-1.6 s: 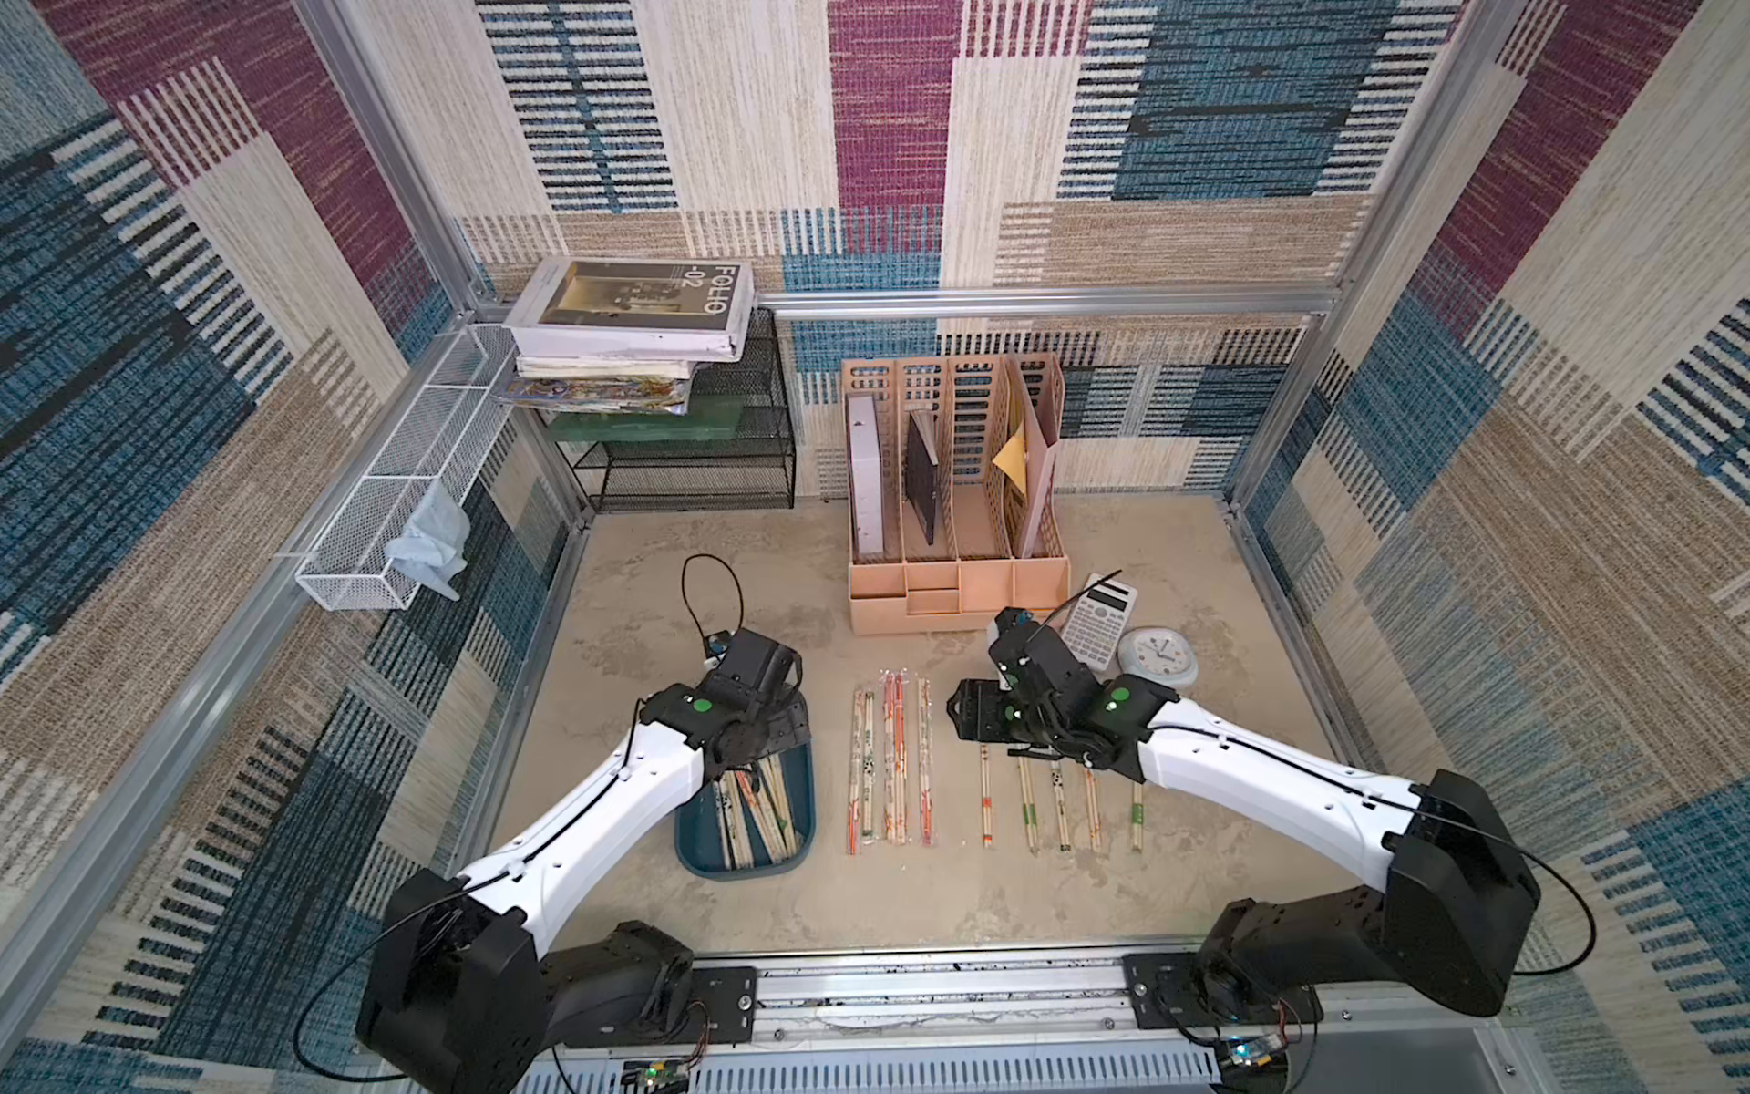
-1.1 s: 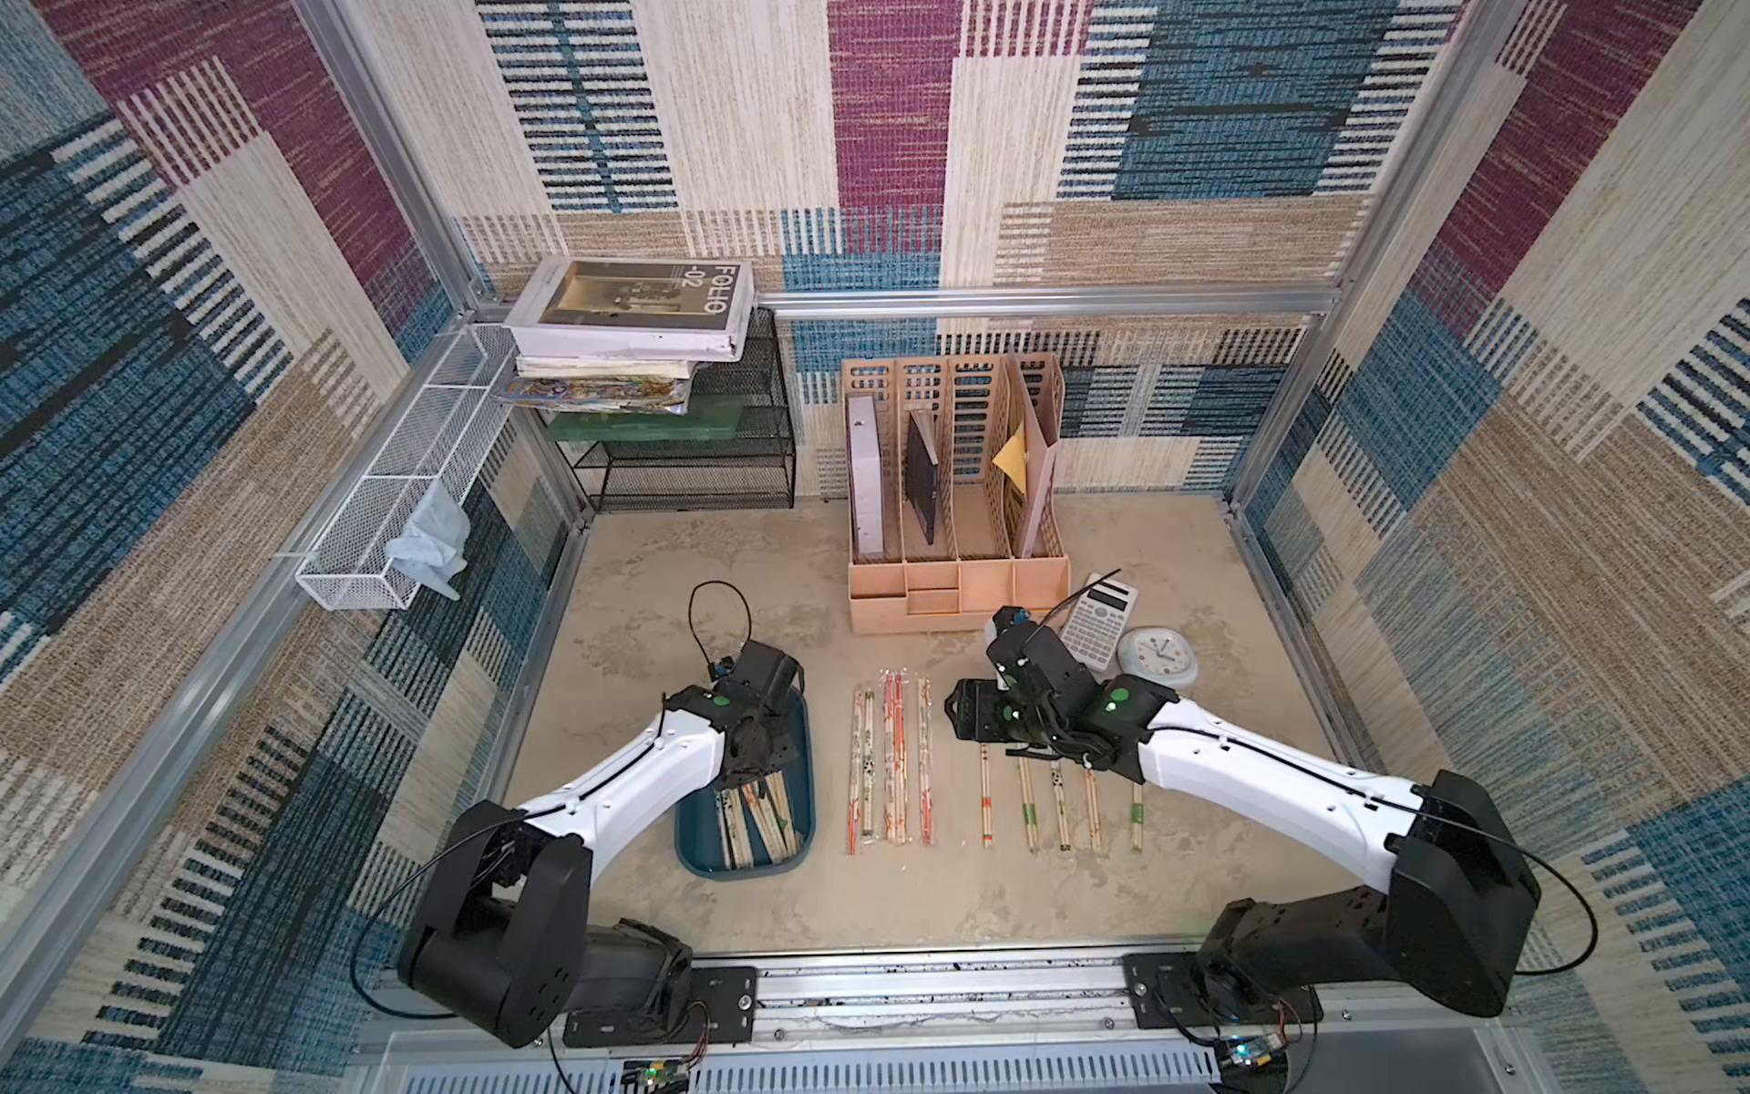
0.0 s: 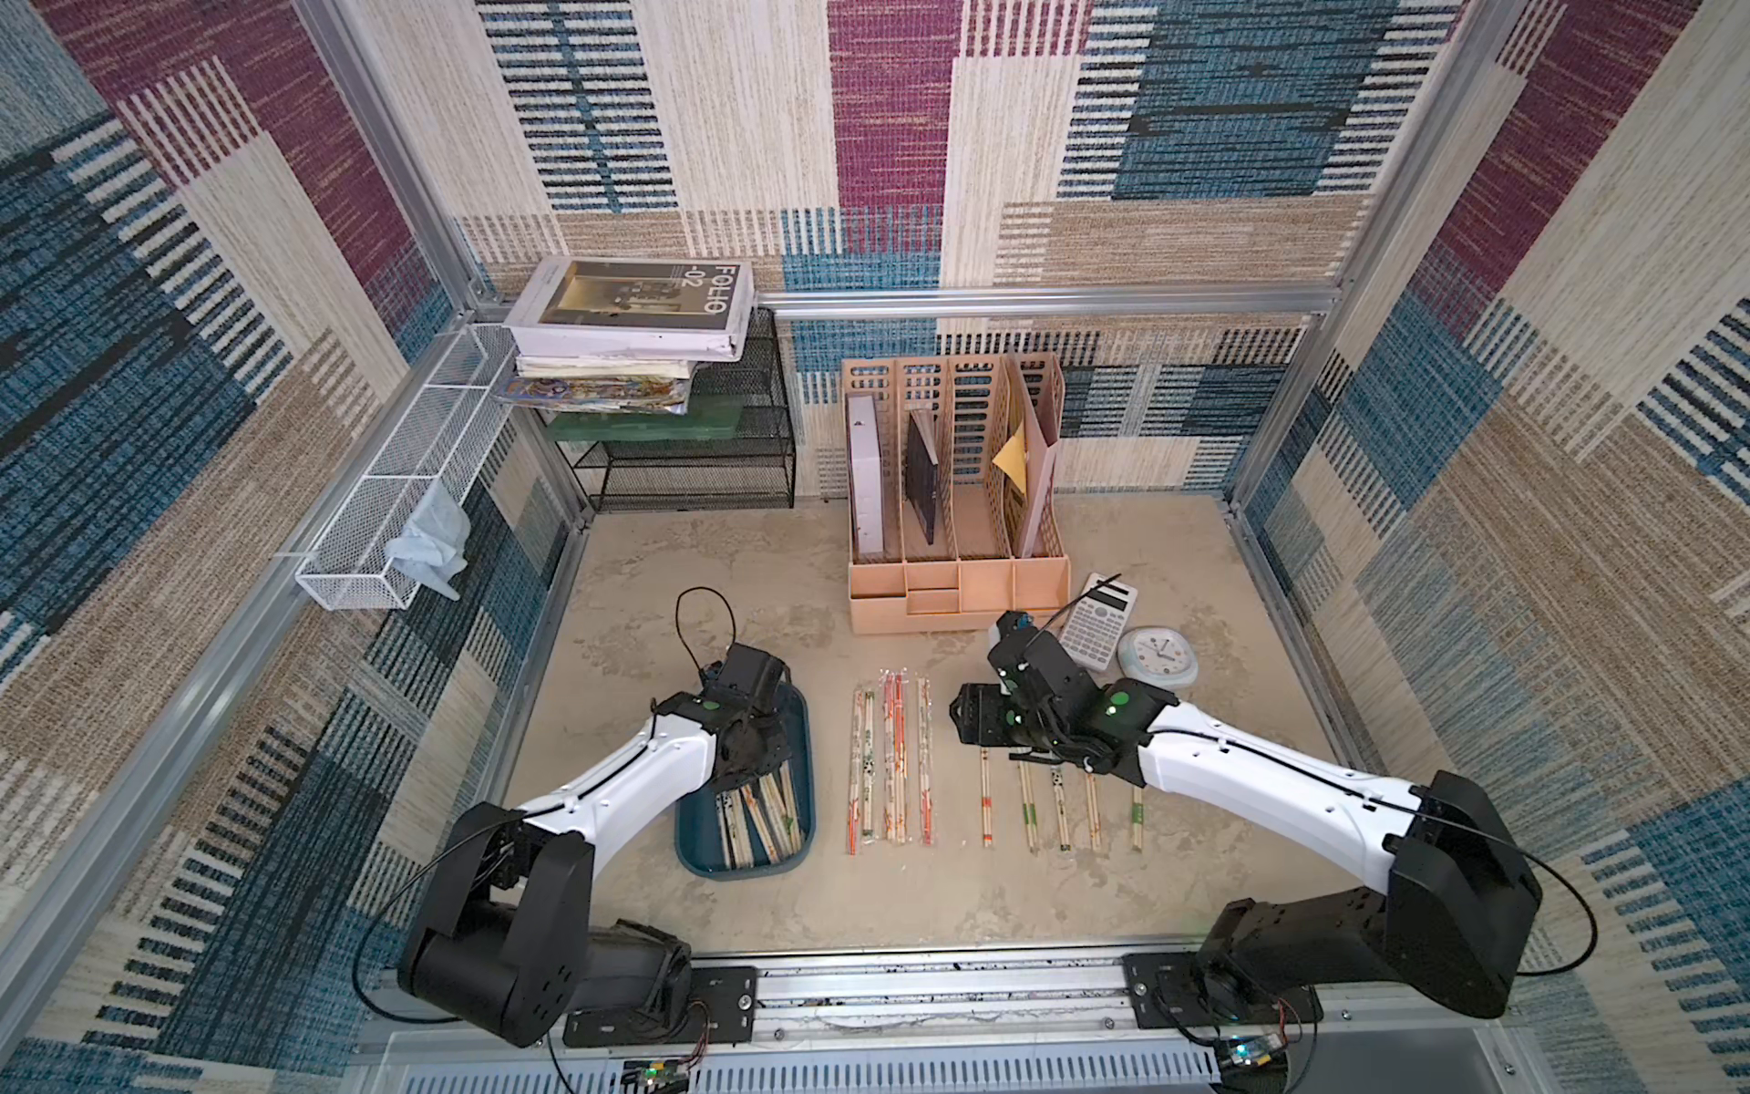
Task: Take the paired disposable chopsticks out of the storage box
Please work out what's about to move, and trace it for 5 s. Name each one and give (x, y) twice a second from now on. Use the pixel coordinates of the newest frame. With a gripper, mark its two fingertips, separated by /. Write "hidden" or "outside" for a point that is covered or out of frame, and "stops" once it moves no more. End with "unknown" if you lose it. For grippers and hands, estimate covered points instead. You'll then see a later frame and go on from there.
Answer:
pale wrapped chopstick pair: (774, 785) (772, 785) (770, 785) (777, 776) (798, 753) (847, 738) (926, 743) (947, 764) stops
robot's left gripper: (755, 763)/(766, 757) (750, 771)/(765, 764) (755, 772)/(765, 767) (756, 759)/(760, 757) (759, 726)/(764, 724) (851, 703)/(856, 703) (937, 717)/(941, 717) (946, 743)/(951, 743) (934, 726)/(974, 724) (807, 708)/(859, 699) (729, 769)/(755, 759)
robot's right gripper: (952, 710)/(1000, 711) (951, 711)/(999, 712) (951, 711)/(999, 712) (951, 711)/(999, 712) (951, 712)/(999, 713) (978, 701)/(1026, 705) (1031, 705)/(1078, 716) (1031, 709)/(1078, 720) (1024, 701)/(1071, 712) (976, 701)/(1024, 704) (936, 717)/(984, 714)

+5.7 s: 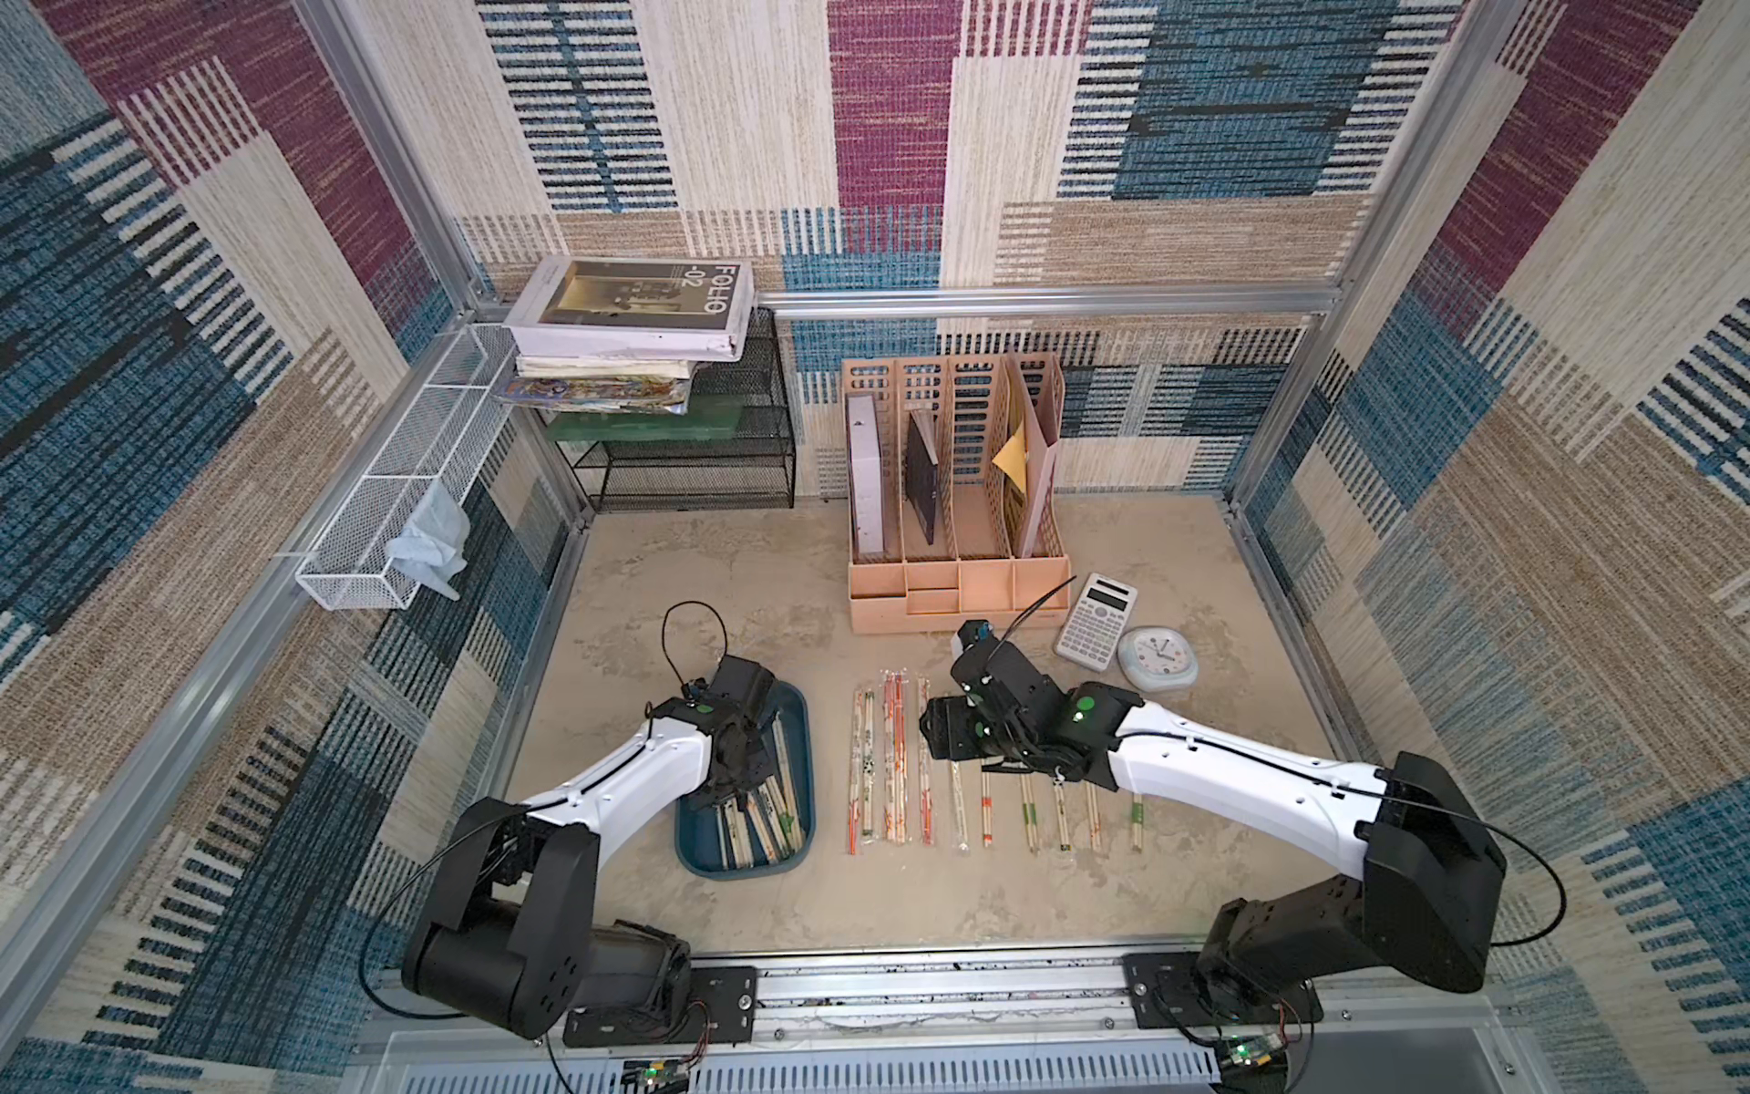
green-printed wrapped chopstick pair: (733, 796) (735, 784) (743, 763) (805, 746) (911, 747) (941, 763) stops
robot's left gripper: (723, 786)/(743, 776) (733, 775)/(739, 772) (733, 745)/(740, 742) (815, 713)/(822, 711) (918, 719)/(925, 719) (937, 741)/(944, 740) (933, 746)/(958, 745) (896, 709)/(941, 705) (744, 739)/(787, 726) (709, 793)/(735, 782) (708, 803)/(729, 794)
robot's right gripper: (921, 724)/(970, 719) (923, 723)/(972, 718) (924, 724)/(973, 719) (967, 707)/(1016, 709) (1005, 717)/(1053, 724) (996, 729)/(1044, 734) (995, 729)/(1043, 734) (988, 728)/(1037, 732) (947, 724)/(996, 722) (929, 732)/(978, 728) (931, 730)/(981, 726)

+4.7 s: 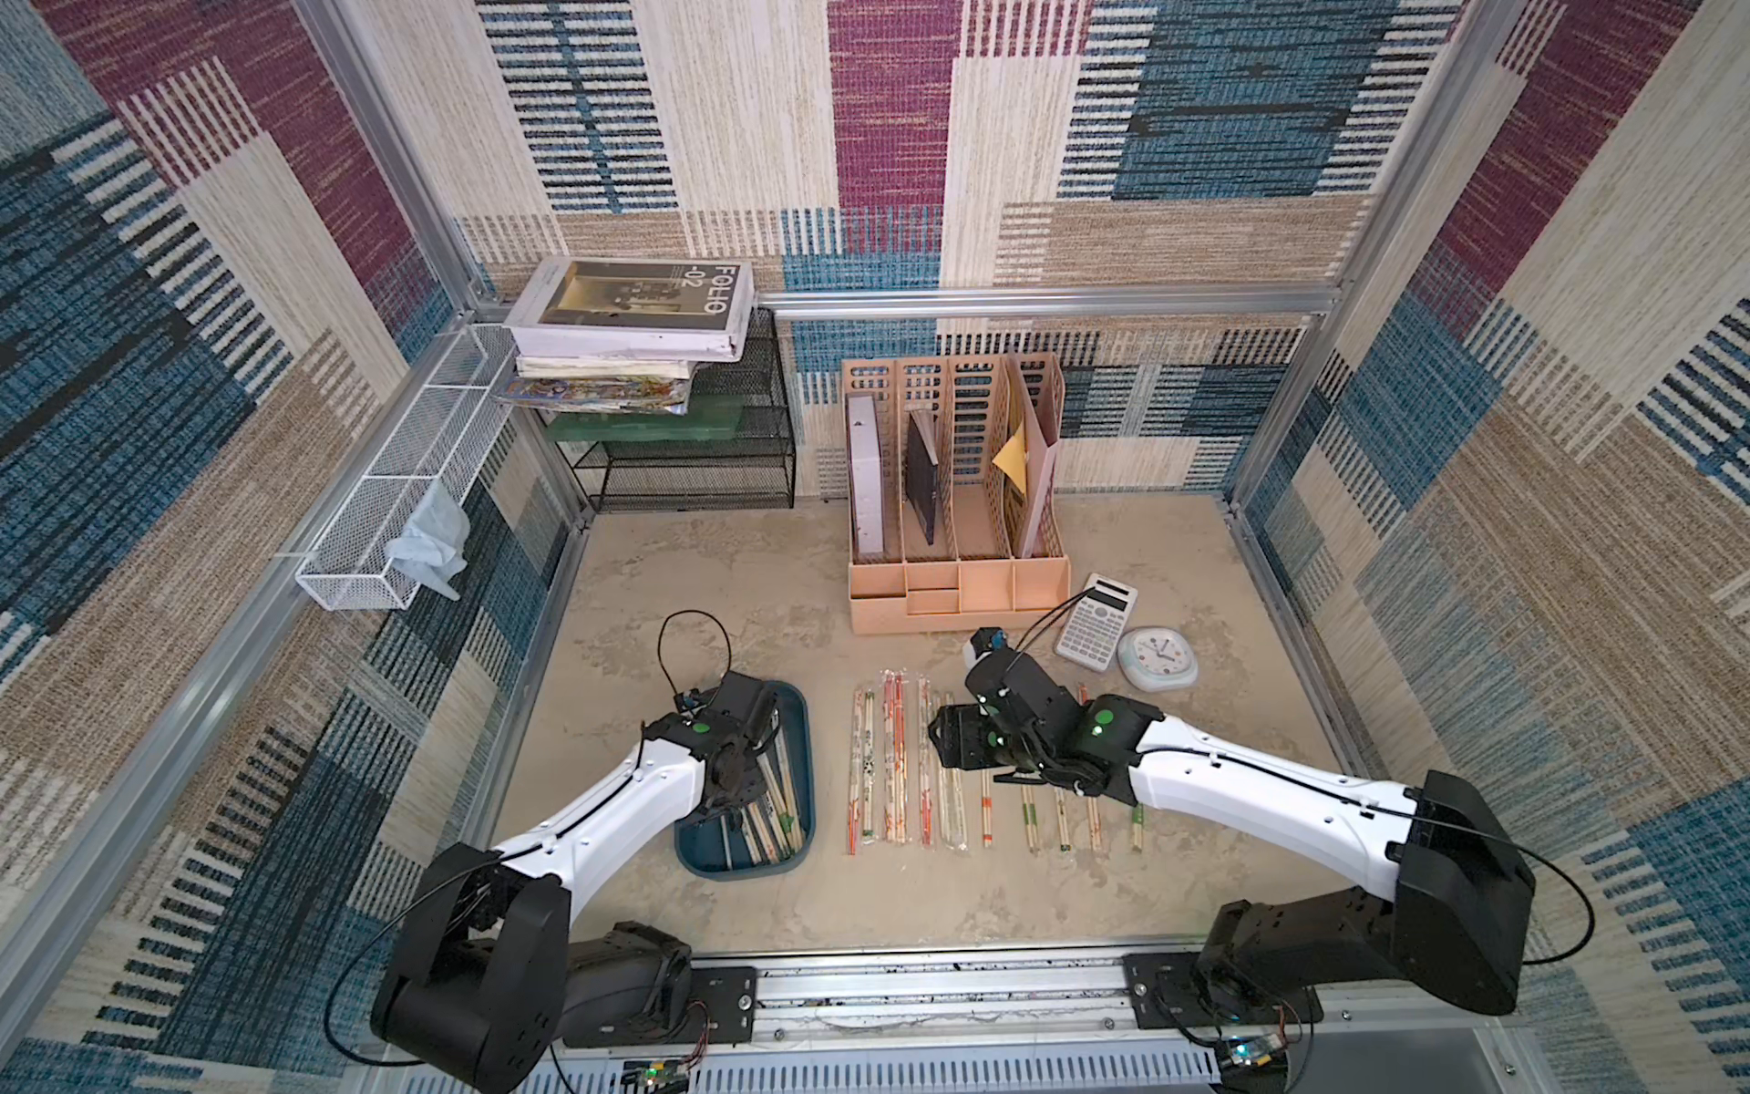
clear-wrapped chopstick pair: (719, 796) (719, 796) (721, 779) (737, 758) (827, 736) (952, 741) (975, 759) stops
robot's left gripper: (708, 800)/(731, 790) (712, 805)/(729, 797) (721, 785)/(723, 784) (733, 739)/(736, 738) (825, 720)/(827, 720) (951, 725)/(954, 725) (976, 751)/(978, 751) (962, 748)/(999, 748) (854, 712)/(904, 704) (726, 760)/(759, 746) (740, 761)/(764, 750)
robot's right gripper: (930, 731)/(980, 727) (933, 729)/(983, 725) (943, 727)/(993, 723) (947, 723)/(997, 720) (969, 724)/(1018, 725) (1049, 729)/(1097, 740) (1055, 739)/(1103, 750) (1051, 737)/(1099, 747) (1009, 741)/(1057, 744) (928, 740)/(977, 733) (922, 739)/(972, 732)

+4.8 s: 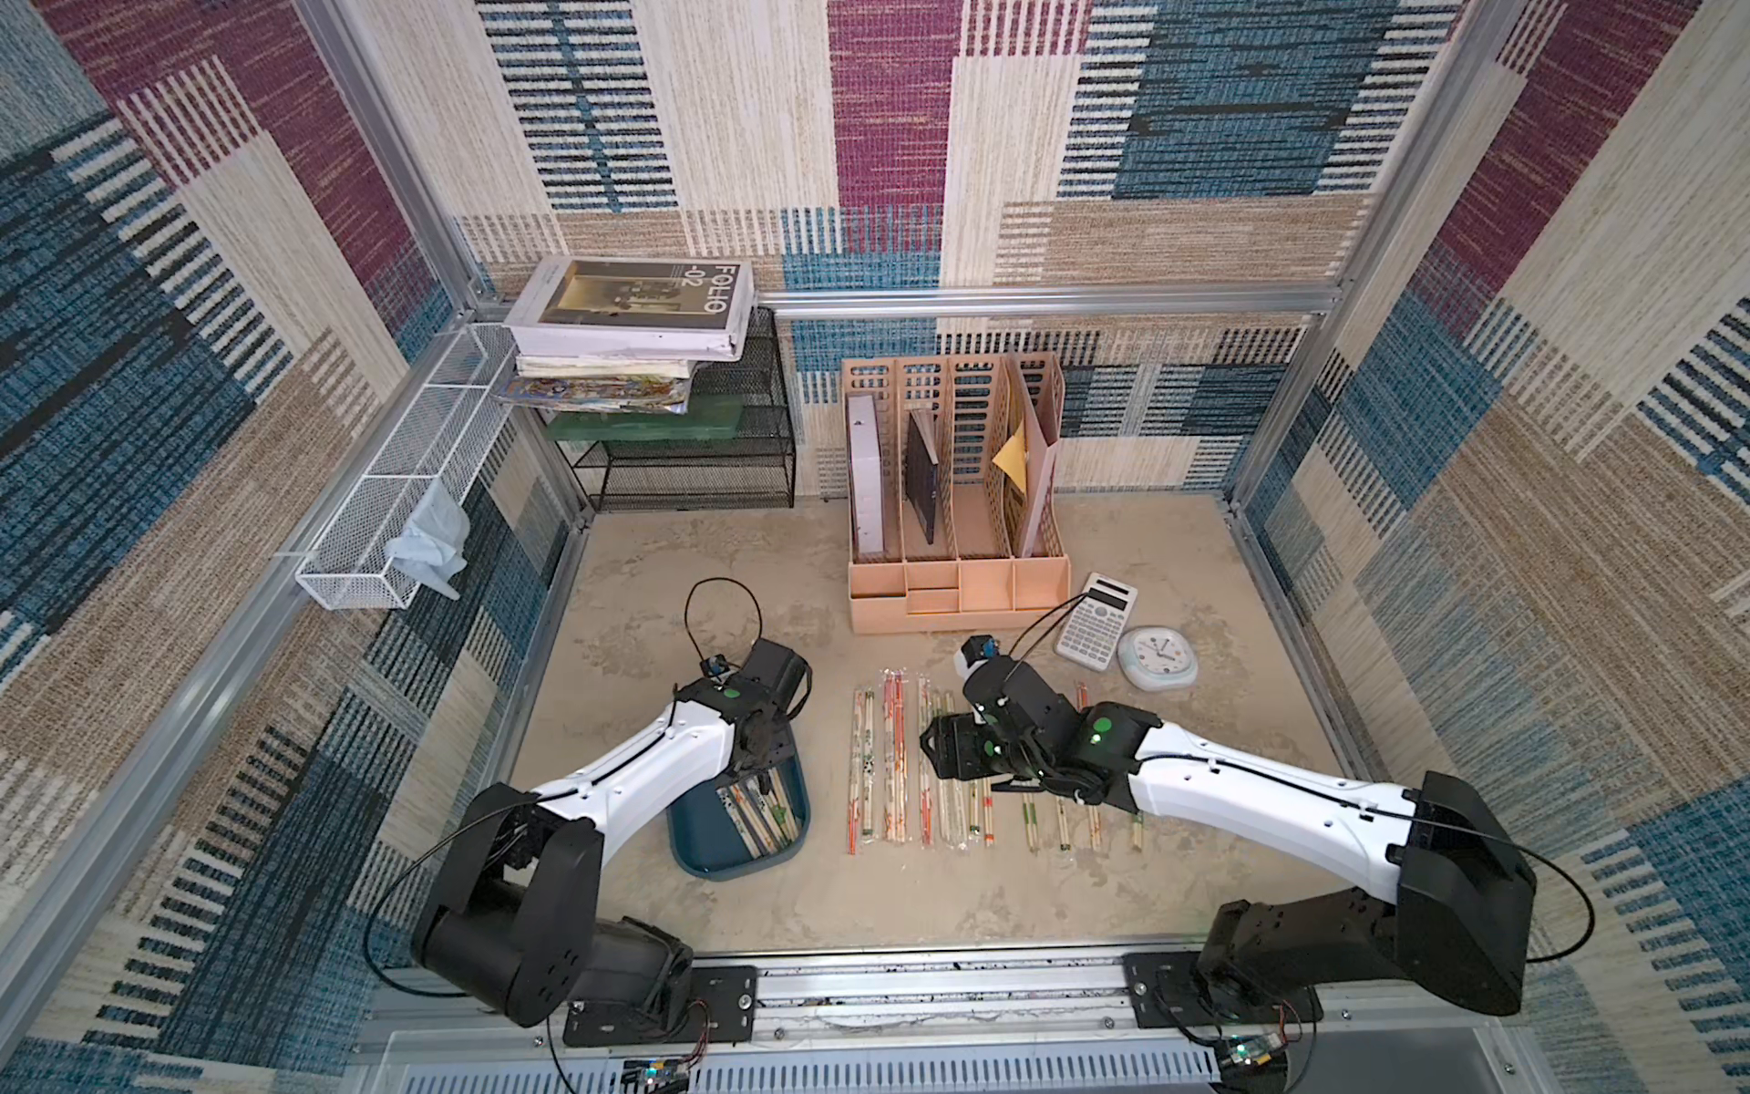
pale wrapped chopstick pair: (774, 771) (774, 771) (774, 771) (774, 771) (774, 771) (774, 771) (774, 771) (773, 771) (771, 767) (785, 745) (863, 747)
robot's left gripper: (736, 762)/(761, 751) (731, 773)/(753, 763) (741, 772)/(756, 764) (745, 764)/(748, 763) (731, 753)/(741, 748) (732, 778)/(750, 769) (735, 769)/(755, 758) (748, 771)/(758, 766) (744, 753)/(747, 751) (762, 707)/(765, 705) (868, 717)/(872, 716)
robot's right gripper: (922, 742)/(972, 735) (921, 737)/(971, 729) (924, 736)/(975, 729) (926, 737)/(976, 730) (926, 737)/(976, 730) (926, 736)/(977, 730) (926, 738)/(976, 731) (925, 736)/(976, 729) (925, 737)/(976, 730) (934, 735)/(984, 730) (990, 732)/(1040, 735)

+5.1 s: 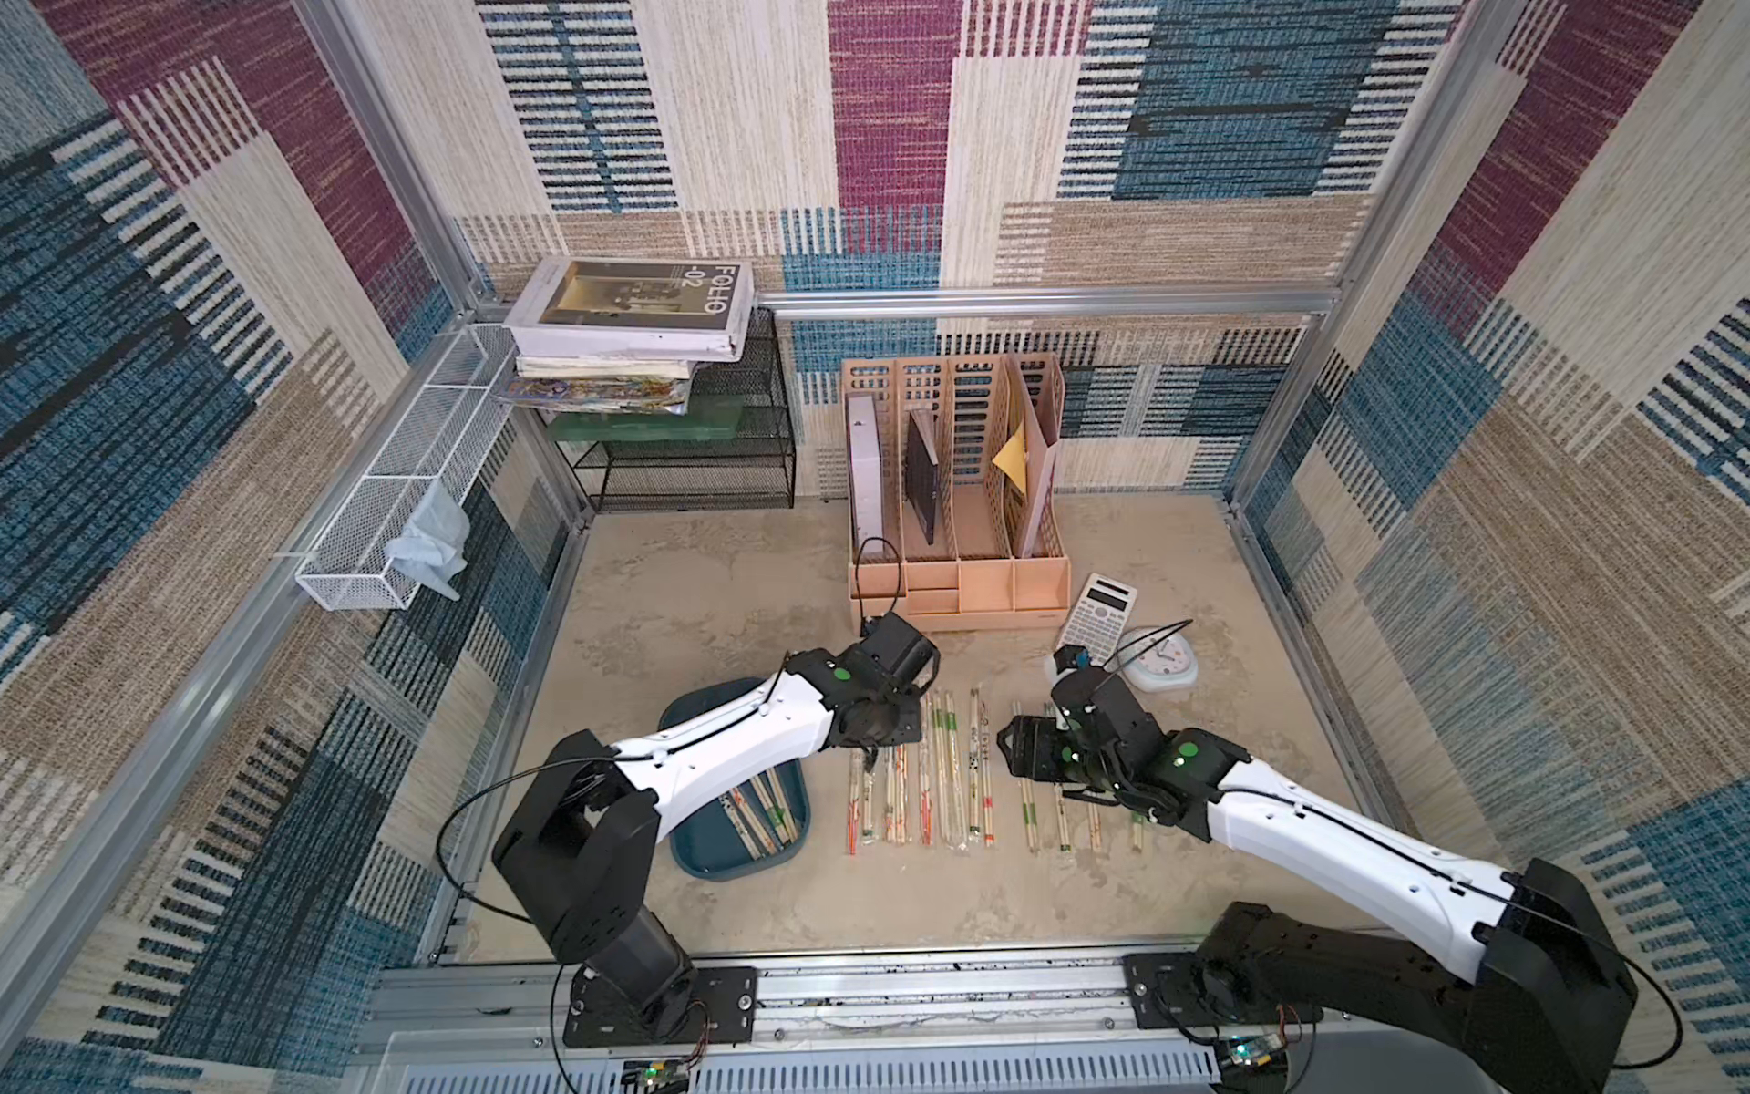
green-banded wrapped chopstick pair: (768, 777) (768, 777) (768, 777) (768, 777) (768, 777) (768, 777) (768, 777) (768, 776) (763, 765) (764, 750) (823, 754)
robot's left gripper: (892, 723)/(896, 722) (913, 741)/(916, 740) (904, 731)/(926, 731) (831, 699)/(872, 695) (728, 739)/(771, 723) (735, 768)/(758, 757) (734, 772)/(755, 761) (744, 756)/(748, 754) (734, 737)/(738, 734) (756, 699)/(759, 698) (824, 713)/(827, 713)
robot's right gripper: (999, 738)/(1049, 742) (998, 744)/(1048, 747) (993, 743)/(1043, 746) (974, 736)/(1024, 735) (927, 746)/(977, 738) (900, 753)/(950, 742) (896, 747)/(946, 736) (895, 746)/(945, 735) (896, 746)/(946, 736) (902, 739)/(953, 730) (918, 735)/(968, 728)

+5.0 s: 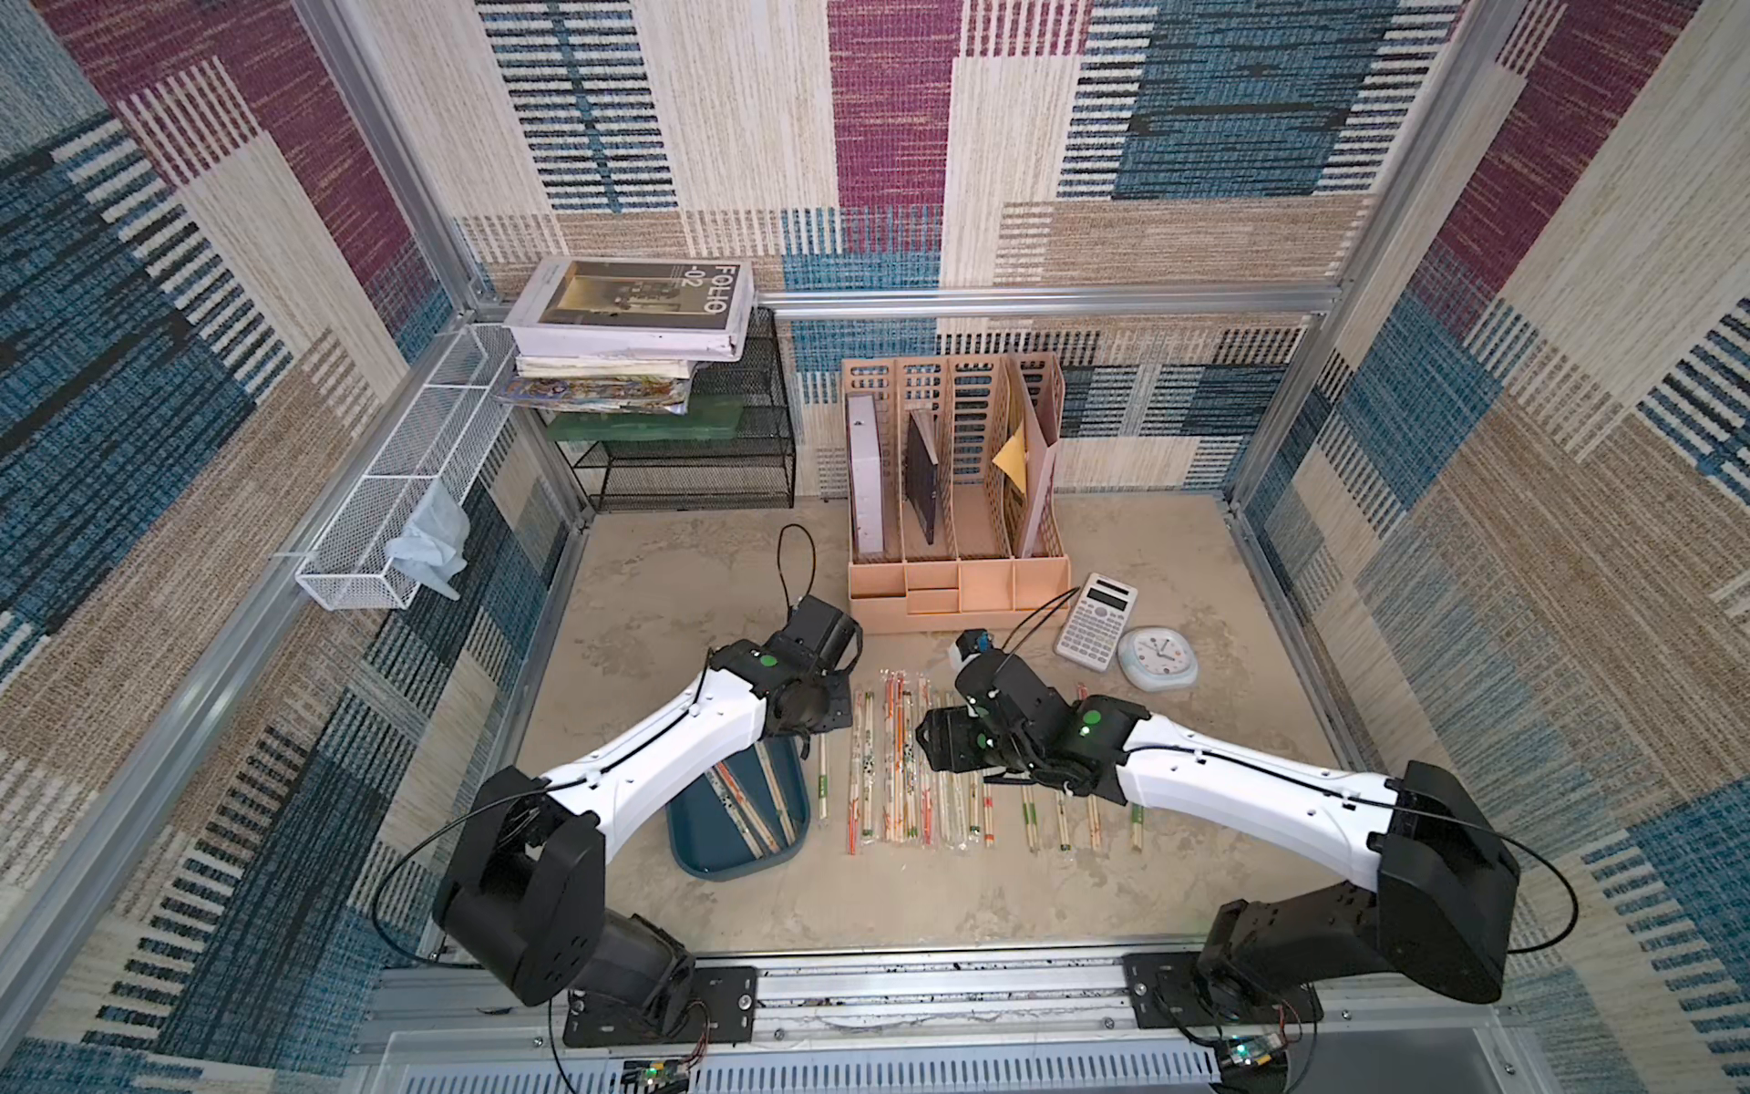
pale wrapped chopstick pair: (771, 779) (771, 779) (771, 779) (771, 779) (771, 779) (769, 777) (761, 767) (792, 755) (830, 758) (837, 775) (837, 777)
robot's left gripper: (823, 711)/(825, 711) (820, 732)/(845, 731) (761, 717)/(805, 708) (700, 773)/(737, 752) (739, 763)/(767, 746) (758, 749)/(765, 746) (751, 735)/(752, 734) (765, 687)/(767, 686) (835, 710)/(837, 710) (834, 735)/(848, 735) (815, 703)/(858, 699)

